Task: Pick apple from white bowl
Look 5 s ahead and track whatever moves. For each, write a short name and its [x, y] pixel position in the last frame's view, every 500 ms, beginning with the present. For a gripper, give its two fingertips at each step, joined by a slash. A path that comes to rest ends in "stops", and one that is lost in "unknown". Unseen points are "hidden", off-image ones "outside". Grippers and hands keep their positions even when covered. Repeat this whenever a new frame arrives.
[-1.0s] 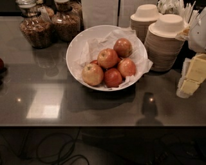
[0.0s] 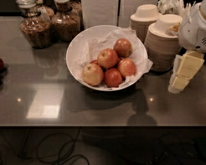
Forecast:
robot gripper: [167, 33]/[173, 90] [161, 31]/[169, 87] [156, 29]/[164, 84] [145, 27]/[154, 80] [135, 28]/[146, 75] [127, 28]/[140, 71] [120, 26]/[134, 69] [114, 29]/[130, 70] [108, 31]/[126, 70] [104, 35]/[122, 72] [100, 37]/[120, 73]

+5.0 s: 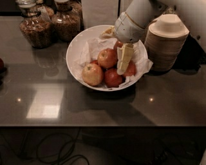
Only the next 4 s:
red-yellow apple: [108, 58] [108, 58] [107, 58] [107, 58] [107, 57] [107, 58] [110, 58] [111, 57] [115, 55]
robot gripper: [100, 37]/[120, 73] [100, 39]/[119, 74] [100, 42]/[117, 73] [101, 45]/[115, 72] [101, 49]/[112, 70] [102, 50]/[114, 72] [104, 48]/[115, 67] [106, 47]/[116, 67] [110, 44]/[119, 66]

